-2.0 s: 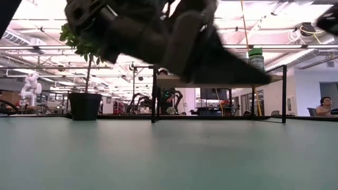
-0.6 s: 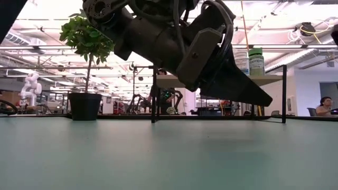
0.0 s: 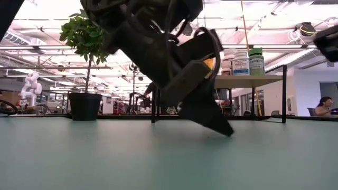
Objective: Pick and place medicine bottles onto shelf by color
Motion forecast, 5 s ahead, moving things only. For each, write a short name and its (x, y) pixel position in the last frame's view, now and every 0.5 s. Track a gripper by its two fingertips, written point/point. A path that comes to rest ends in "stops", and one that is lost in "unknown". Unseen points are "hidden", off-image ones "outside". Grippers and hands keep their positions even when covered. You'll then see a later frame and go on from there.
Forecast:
translucent white medicine bottle: hidden (270, 23) (186, 32) (183, 69) stops
robot's left gripper: (221, 122)/(233, 131) (190, 126)/(202, 137) (190, 129)/(204, 141) (190, 131)/(203, 143) (190, 131)/(203, 144) (190, 130)/(203, 142) (169, 79)/(183, 88) (138, 23)/(141, 21) (103, 41)/(103, 37) (93, 52)/(93, 50) (91, 56)/(91, 54)
robot's right gripper: outside (274, 2)/(260, 14) (183, 25)/(185, 28) (177, 60)/(179, 61) (180, 65)/(183, 67) (178, 66)/(181, 68) (183, 37)/(185, 42) (214, 4)/(212, 9) (245, 10)/(245, 10) (264, 26)/(264, 26) (266, 42)/(266, 42)

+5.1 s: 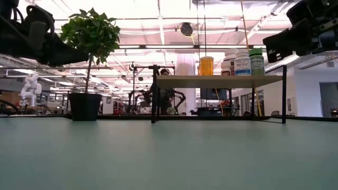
robot's left gripper: (89, 56)/(89, 55) (92, 51)/(90, 49) (88, 58)/(87, 56) (84, 61)/(81, 58) (84, 52)/(81, 49) (85, 50)/(82, 47) (84, 48)/(80, 44) (80, 37)/(75, 33) (80, 53)/(75, 49) (80, 58)/(76, 55) (80, 59)/(76, 55)
robot's right gripper: (266, 40)/(266, 40) (262, 32)/(262, 32) (261, 38)/(261, 38) (261, 39)/(261, 39) (264, 40)/(264, 40) (266, 49)/(266, 49) (276, 40)/(276, 40) (273, 43)/(273, 43) stops

